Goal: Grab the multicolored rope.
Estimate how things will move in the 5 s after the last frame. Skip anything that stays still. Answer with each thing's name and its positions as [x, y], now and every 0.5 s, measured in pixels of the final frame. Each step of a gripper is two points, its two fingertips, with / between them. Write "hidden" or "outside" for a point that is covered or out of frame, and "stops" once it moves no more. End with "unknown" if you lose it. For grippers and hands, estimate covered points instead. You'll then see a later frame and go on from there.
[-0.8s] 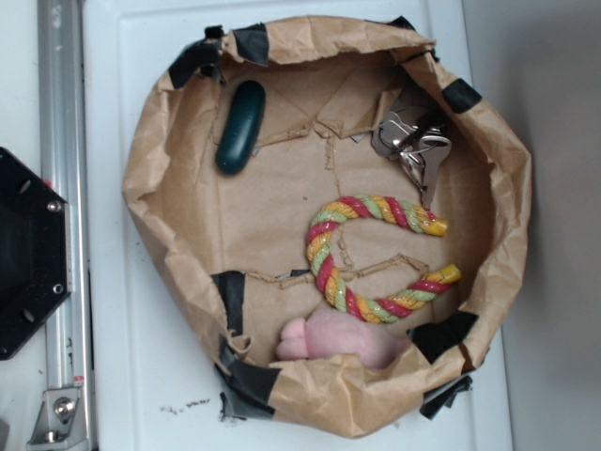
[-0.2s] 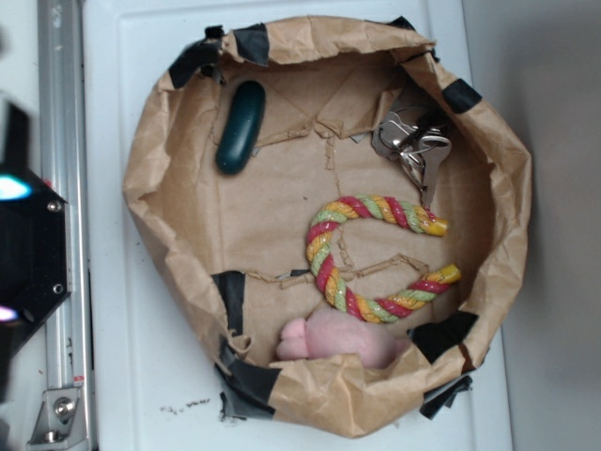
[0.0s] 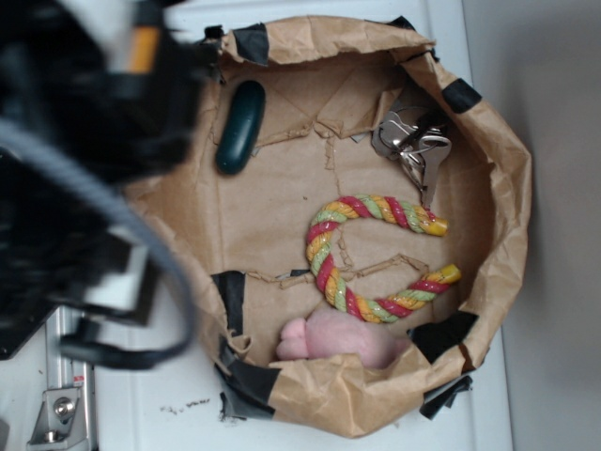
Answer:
multicolored rope: [378, 259] [378, 259] [378, 259] [378, 259] [378, 259] [379, 260] [380, 260] [380, 260] [379, 260] [389, 249] [398, 218]
pink plush toy: [343, 340] [343, 340] [343, 340] [343, 340] [343, 340] [347, 341] [351, 341] [351, 341] [351, 342] [356, 339] [369, 321]
robot gripper: [164, 85]/[131, 277] [247, 146]/[225, 283] [296, 183]/[280, 287] [304, 168]/[275, 275] [343, 161]/[301, 263] [362, 184]/[322, 275] [364, 204]/[331, 287] [370, 200]/[334, 284] [377, 202]/[336, 287] [377, 239]/[357, 297] [382, 221]/[371, 256]

